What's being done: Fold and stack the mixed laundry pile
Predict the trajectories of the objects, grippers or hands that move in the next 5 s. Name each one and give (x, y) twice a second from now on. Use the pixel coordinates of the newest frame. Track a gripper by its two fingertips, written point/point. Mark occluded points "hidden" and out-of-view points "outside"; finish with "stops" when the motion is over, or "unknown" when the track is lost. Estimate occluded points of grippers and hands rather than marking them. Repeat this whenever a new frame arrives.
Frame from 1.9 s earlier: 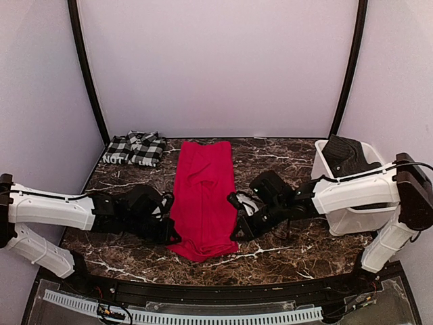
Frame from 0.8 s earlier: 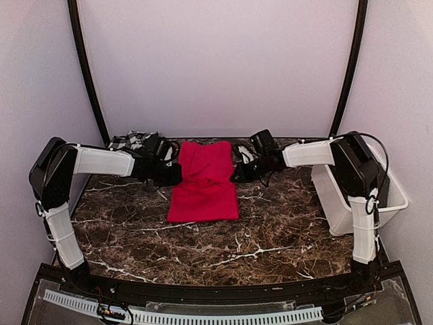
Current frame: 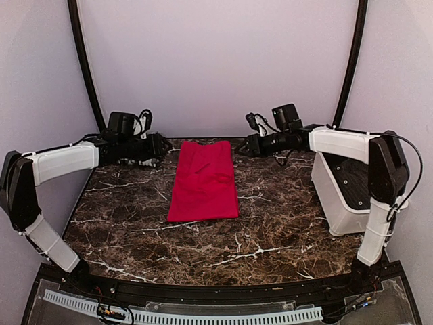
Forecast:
red t-shirt: (204, 183) (204, 183) (204, 183) (204, 183) (204, 183) (205, 187) (207, 194) (207, 195) (207, 195) (207, 196) (208, 203)
left gripper: (173, 144)/(169, 150) (184, 165)/(182, 170) (190, 174)/(188, 177) (190, 173)/(187, 176) (194, 189)/(186, 195) (196, 205)/(187, 212) (187, 218)/(177, 224) (178, 228)/(173, 232) (178, 234)/(176, 237) (177, 238)/(176, 240) (175, 245)/(174, 247)
right gripper: (234, 150)/(238, 154) (217, 168)/(221, 172) (212, 177)/(215, 180) (218, 179)/(222, 181) (211, 197)/(217, 201) (215, 214)/(222, 218) (227, 224)/(234, 227) (236, 225)/(241, 228) (240, 228)/(244, 231) (244, 231)/(245, 233) (246, 239)/(247, 241)

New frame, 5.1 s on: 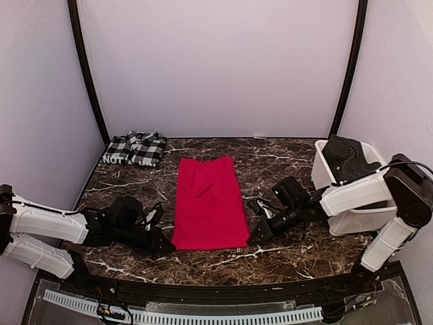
red t-shirt: (209, 206) (208, 196) (208, 190) (208, 205) (209, 220) (211, 217) (213, 212) (212, 212) (210, 244) stops
left gripper: (175, 248)/(174, 250) (174, 214)/(173, 216) (181, 197)/(180, 199) (184, 211)/(183, 213) (180, 221)/(179, 223) (178, 207)/(177, 209) (179, 197)/(178, 199) (183, 209)/(182, 211) (174, 230)/(173, 232) (190, 223)/(187, 226) (203, 227)/(198, 229)
right gripper: (247, 242)/(248, 244) (240, 205)/(241, 207) (233, 190)/(234, 192) (231, 209)/(233, 211) (236, 221)/(238, 223) (241, 207)/(242, 209) (243, 195)/(245, 197) (240, 207)/(242, 209) (244, 236)/(246, 238) (229, 203)/(232, 206) (210, 200)/(214, 204)

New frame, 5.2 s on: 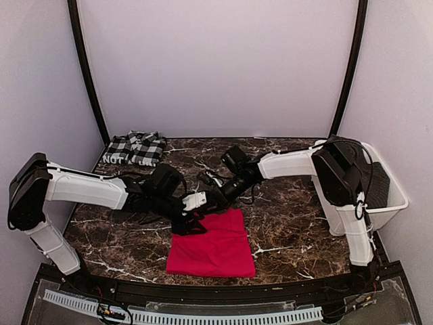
red t-shirt: (210, 244) (210, 244) (210, 244) (210, 240) (209, 238) (209, 238) (209, 238) (210, 238) (210, 235) (209, 232) (209, 228)
left gripper: (207, 231)/(202, 233) (211, 234)/(206, 236) (212, 224)/(208, 226) (213, 211)/(210, 212) (212, 205)/(209, 206) (203, 206)/(200, 207) (191, 208)/(189, 210) (179, 211)/(178, 213) (177, 207)/(176, 209) (176, 203)/(175, 205) (175, 200)/(175, 202)
right gripper: (201, 208)/(205, 211) (202, 217)/(206, 219) (206, 216)/(209, 218) (215, 212)/(218, 214) (216, 206)/(218, 208) (222, 206)/(224, 208) (229, 206)/(232, 209) (237, 207)/(239, 210) (240, 204)/(241, 207) (242, 201)/(243, 203) (243, 198)/(244, 200)

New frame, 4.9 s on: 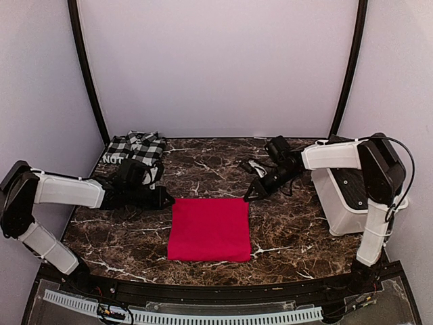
red t-shirt: (209, 230) (209, 223) (208, 221) (208, 221) (208, 221) (208, 221) (208, 221) (208, 220) (209, 219) stops
left gripper: (175, 200)/(174, 202) (178, 199)/(177, 201) (179, 178)/(172, 185) (195, 200)/(182, 210) (198, 219)/(188, 231) (193, 209)/(184, 223) (207, 199)/(194, 209) (232, 244)/(223, 249) (236, 242)/(228, 247) (240, 240)/(233, 245) (243, 240)/(237, 244)
right gripper: (244, 198)/(245, 200) (240, 196)/(241, 198) (239, 172)/(249, 176) (220, 200)/(233, 207) (221, 223)/(229, 233) (234, 216)/(243, 225) (245, 208)/(258, 215) (252, 219)/(265, 227) (252, 217)/(263, 227) (252, 214)/(261, 227) (251, 211)/(260, 227)

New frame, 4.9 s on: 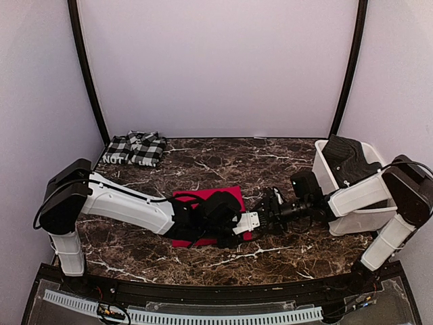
left gripper: (244, 239)/(237, 244) (243, 242)/(236, 246) (242, 245)/(235, 249) (240, 243)/(234, 247) (239, 235)/(235, 237) (243, 237)/(237, 240) (243, 238)/(237, 242) (242, 237)/(237, 241) (241, 232)/(236, 235) (237, 232)/(232, 235) (233, 234)/(227, 237)
right gripper: (252, 211)/(260, 227) (250, 212)/(259, 227) (249, 212)/(259, 227) (246, 213)/(258, 227) (249, 218)/(256, 233) (246, 212)/(255, 232) (245, 211)/(255, 230) (243, 210)/(252, 229) (240, 208)/(246, 228) (235, 206)/(243, 224) (234, 204)/(242, 220)

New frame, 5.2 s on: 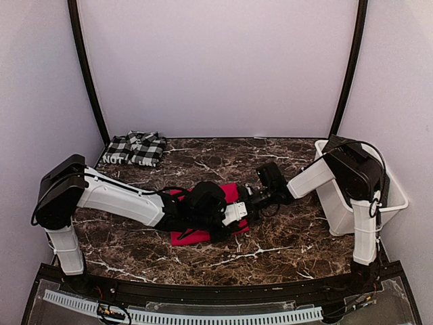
red t-shirt: (208, 214) (226, 210) (274, 186) (280, 177) (234, 213) (218, 221) (218, 219) (216, 221) (206, 224) stops
left gripper: (231, 235)/(225, 238) (228, 211)/(212, 221) (210, 204)/(196, 216) (189, 192)/(178, 205) (155, 174)/(148, 186) (155, 181)/(147, 192) (182, 204)/(175, 210) (194, 217)/(189, 221) (182, 198)/(175, 204) (172, 201)/(164, 208) (163, 206)/(152, 214)
right gripper: (233, 204)/(242, 218) (239, 201)/(241, 203) (283, 174)/(285, 176) (269, 171)/(273, 172) (202, 224)/(211, 228) (194, 218)/(204, 222) (220, 185)/(232, 187) (227, 214)/(235, 215) (222, 218)/(234, 219) (218, 209)/(230, 211) (214, 199)/(227, 202)

